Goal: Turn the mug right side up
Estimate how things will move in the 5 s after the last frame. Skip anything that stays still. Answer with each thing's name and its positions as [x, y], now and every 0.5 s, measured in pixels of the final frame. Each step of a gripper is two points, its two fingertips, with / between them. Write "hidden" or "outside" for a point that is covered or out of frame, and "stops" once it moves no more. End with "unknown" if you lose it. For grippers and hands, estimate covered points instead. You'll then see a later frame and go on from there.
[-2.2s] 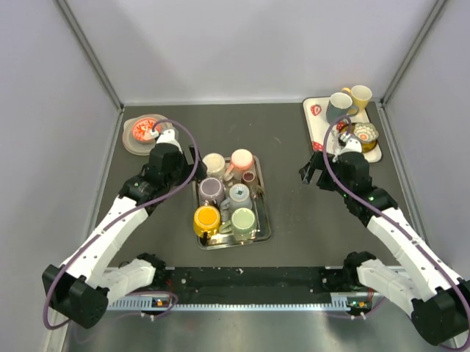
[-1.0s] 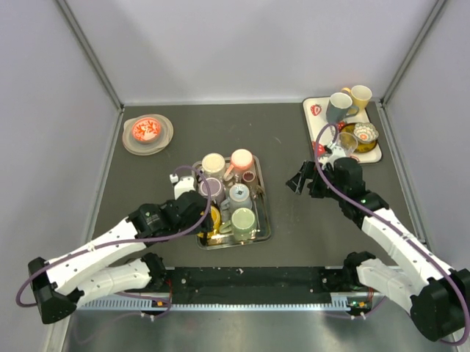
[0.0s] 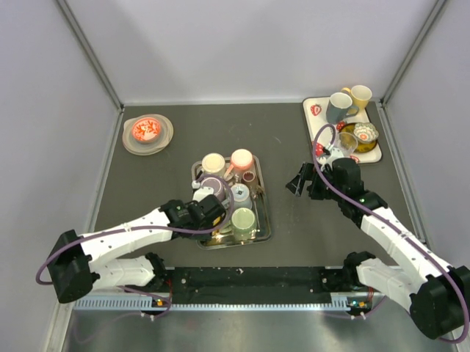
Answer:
yellow mug with black handle: [206, 221] [206, 221] [212, 207] [231, 177] [255, 156] [270, 157] [274, 155] [273, 150] [278, 136] [291, 118] [292, 115]
robot's left gripper: [198, 233]/[207, 234] [204, 232]/[204, 232] [204, 223]/[206, 223] [231, 192]/[232, 193] [255, 171]/[256, 171] [269, 178]/[269, 178] [271, 175]/[271, 175] [270, 171]/[270, 171] [262, 174]/[264, 178] [224, 170]/[235, 166] [200, 177]/[216, 171]
robot's right gripper: [287, 186]/[307, 188] [286, 187]/[306, 189] [282, 188]/[300, 188] [278, 186]/[284, 188] [280, 185]/[277, 184] [275, 179]/[273, 179] [273, 177]/[272, 178] [272, 173]/[271, 173] [276, 158]/[276, 158] [299, 130]/[301, 130] [288, 125]/[290, 125]

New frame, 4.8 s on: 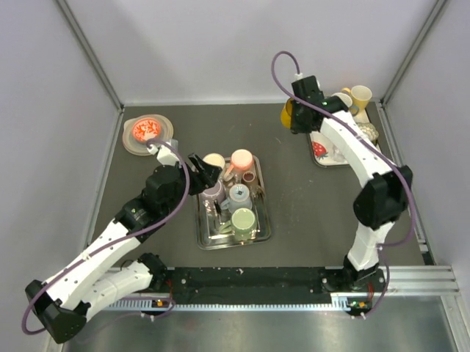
light green mug: [242, 224] [242, 224] [242, 224] [242, 224] [242, 224] [242, 224] [243, 224] [245, 224] [247, 223] [250, 223] [252, 221]
robot's left gripper: [204, 173]/[220, 168] [195, 179]/[211, 174] [198, 183]/[215, 178] [199, 185]/[219, 181] [200, 189]/[218, 192] [218, 213]/[228, 222] [224, 217]/[232, 227] [228, 223]/[234, 231] [236, 228]/[241, 235] [237, 225]/[242, 232] [240, 228]/[242, 230]
robot's right gripper: [295, 130]/[297, 130] [286, 124]/[288, 124] [289, 135]/[290, 135] [283, 132]/[293, 133] [284, 130]/[297, 131] [283, 169]/[295, 169] [286, 182]/[297, 180] [286, 183]/[297, 181] [286, 185]/[297, 184] stops

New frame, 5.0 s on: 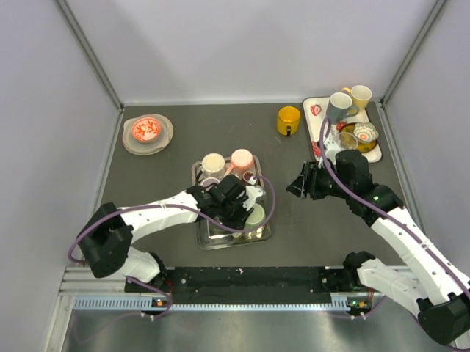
light green mug: [252, 221] [253, 227] [257, 213] [258, 169] [263, 161] [272, 162] [271, 159] [267, 159] [270, 133] [269, 123] [267, 122]
robot's left gripper: [240, 227]/[242, 229] [240, 233]/[241, 235] [245, 225]/[247, 227] [251, 183]/[253, 185] [260, 177]/[261, 178] [267, 180]/[268, 181] [268, 178]/[269, 180] [266, 179]/[267, 181] [237, 177]/[242, 183] [205, 185]/[217, 185] [201, 187]/[216, 187]
robot's right gripper: [287, 188]/[298, 187] [287, 190]/[297, 188] [293, 190]/[303, 187] [285, 199]/[293, 196] [279, 194]/[277, 191] [274, 187]/[270, 186] [269, 184]/[267, 184] [268, 183]/[267, 183] [269, 165]/[269, 165] [275, 136]/[277, 136] [261, 127]/[263, 127]

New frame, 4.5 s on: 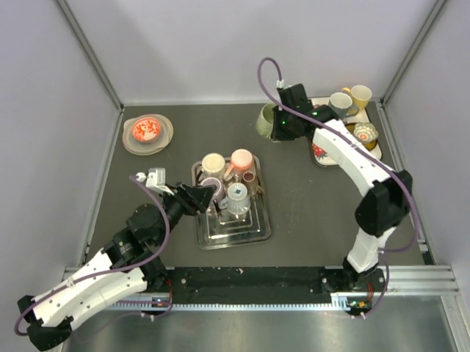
robot's left gripper: [203, 186]/[215, 186] [201, 187]/[216, 187] [199, 190]/[215, 189] [201, 192]/[219, 191] [202, 193]/[221, 192] [203, 191]/[224, 194] [206, 203]/[222, 203] [204, 205]/[219, 200] [206, 201]/[214, 198] [211, 200]/[213, 199] [205, 206]/[207, 206]
robot's right gripper: [273, 137]/[275, 137] [260, 130]/[262, 130] [264, 140]/[266, 140] [266, 136]/[268, 136] [259, 130]/[269, 131] [260, 128]/[273, 128] [270, 175]/[282, 175] [281, 183]/[293, 183] [282, 186]/[294, 185] stops

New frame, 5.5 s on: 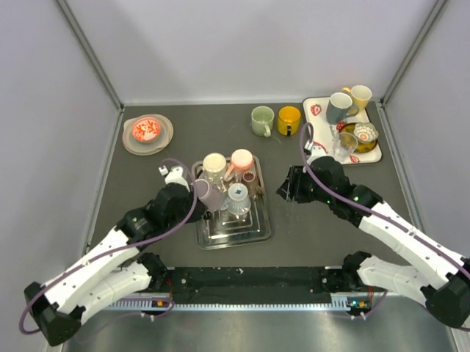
purple mug: [208, 195] [231, 175] [249, 167] [253, 167] [255, 167] [250, 164] [248, 165] [250, 164] [252, 148] [247, 119] [234, 107]
robot's left gripper: [202, 207]/[205, 207] [225, 191]/[227, 191] [243, 182]/[243, 182] [249, 184]/[249, 184] [250, 183]/[250, 183] [247, 183]/[247, 183] [246, 185]/[246, 185] [240, 189]/[241, 191] [224, 185]/[230, 187] [206, 190]/[215, 188] [201, 194]/[211, 191]
robot's right gripper: [278, 191]/[288, 191] [262, 201]/[270, 200] [260, 202]/[260, 199] [256, 196]/[256, 193] [251, 189]/[251, 189] [250, 185]/[249, 185] [249, 186]/[249, 186] [254, 186]/[254, 186] [258, 172]/[259, 171] [253, 136]/[256, 136] [238, 123]/[241, 123]

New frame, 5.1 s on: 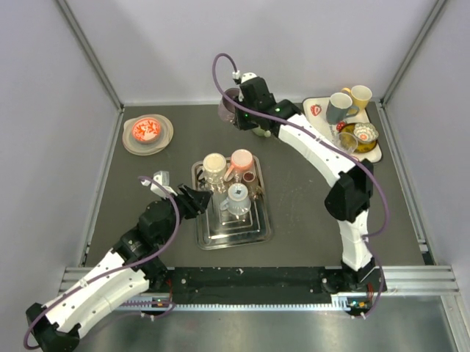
purple mug: [232, 106] [234, 115] [232, 122] [235, 125] stops
robot's left gripper: [201, 194]/[211, 191] [200, 195]/[212, 192] [202, 198]/[214, 194] [202, 198]/[214, 195] [203, 200]/[215, 197] [203, 201]/[215, 197] [204, 201]/[216, 198] [200, 199]/[216, 197] [201, 205]/[223, 209] [214, 207]/[229, 218] [221, 194]/[233, 206]
robot's right gripper: [238, 123]/[240, 122] [239, 129]/[241, 129] [236, 135]/[239, 134] [239, 136]/[241, 135] [241, 140]/[243, 139] [238, 139]/[243, 137] [235, 139]/[245, 136] [230, 146]/[248, 140] [257, 153]/[278, 147] [280, 171]/[300, 165] [282, 177]/[303, 171]

